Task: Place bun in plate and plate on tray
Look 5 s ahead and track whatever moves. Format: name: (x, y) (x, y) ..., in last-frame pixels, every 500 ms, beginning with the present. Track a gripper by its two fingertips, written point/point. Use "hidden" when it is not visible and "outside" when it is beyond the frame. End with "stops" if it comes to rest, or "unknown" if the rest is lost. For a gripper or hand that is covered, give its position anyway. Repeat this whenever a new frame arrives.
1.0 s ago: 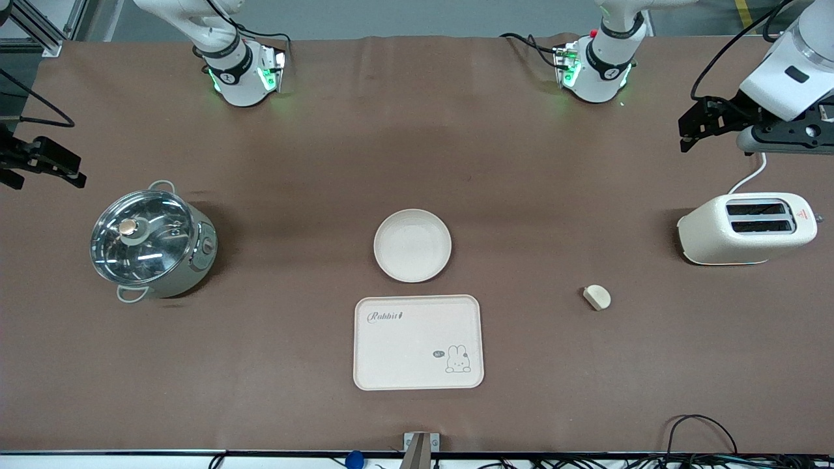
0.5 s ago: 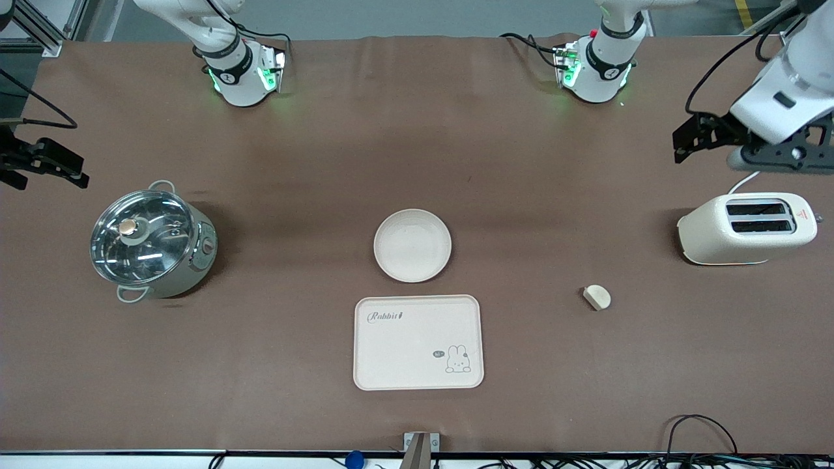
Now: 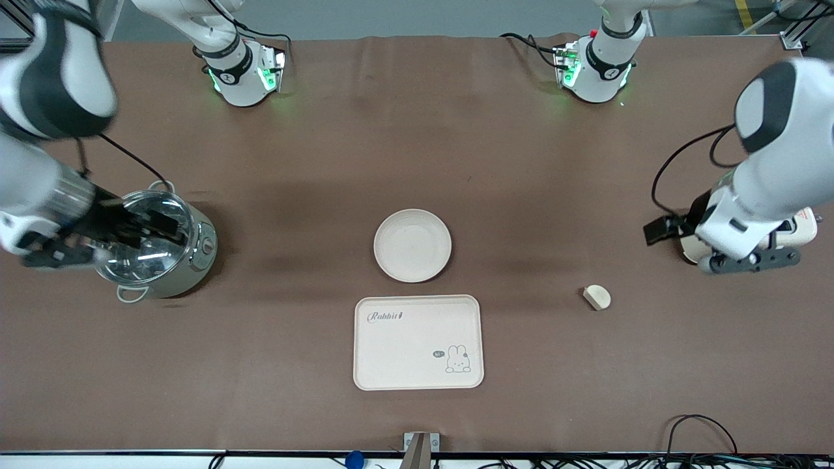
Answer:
round cream plate: (413, 245) (413, 245) (413, 245) (414, 245) (415, 248) (414, 253) (414, 253) (415, 253) (416, 260) (416, 295) (417, 329)
small white bun: (597, 297) (597, 297) (597, 297) (594, 297) (562, 293) (503, 283) hidden hidden hidden hidden hidden
robot's left gripper: (649, 242)/(695, 237) (609, 288)/(645, 276) (585, 308)/(614, 293) (586, 306)/(607, 296) (563, 301)/(572, 296) (482, 284)/(491, 278) (434, 264)/(443, 257) (416, 266)/(432, 254) (427, 280)/(454, 257) (545, 292)/(582, 273) (643, 276)/(690, 267)
robot's right gripper: (145, 245)/(185, 242) (302, 263)/(336, 264) (366, 237)/(398, 235) (369, 249)/(386, 249) (378, 249)/(381, 249) (377, 252)/(380, 252) (377, 252)/(380, 252) (377, 252)/(380, 252) (380, 259)/(383, 259) (378, 310)/(381, 311) (380, 332)/(382, 332)

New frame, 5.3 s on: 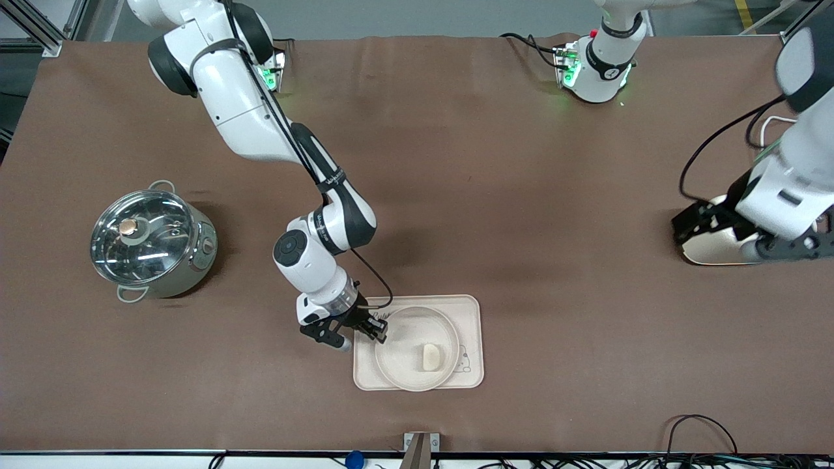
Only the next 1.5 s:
robot's left gripper: (679, 240)/(732, 236) (699, 176)/(757, 175) (690, 168)/(746, 168) (685, 164)/(741, 164)
robot's right gripper: (376, 338)/(383, 341) (335, 336)/(364, 347) (198, 288)/(234, 296) (53, 200)/(106, 205)

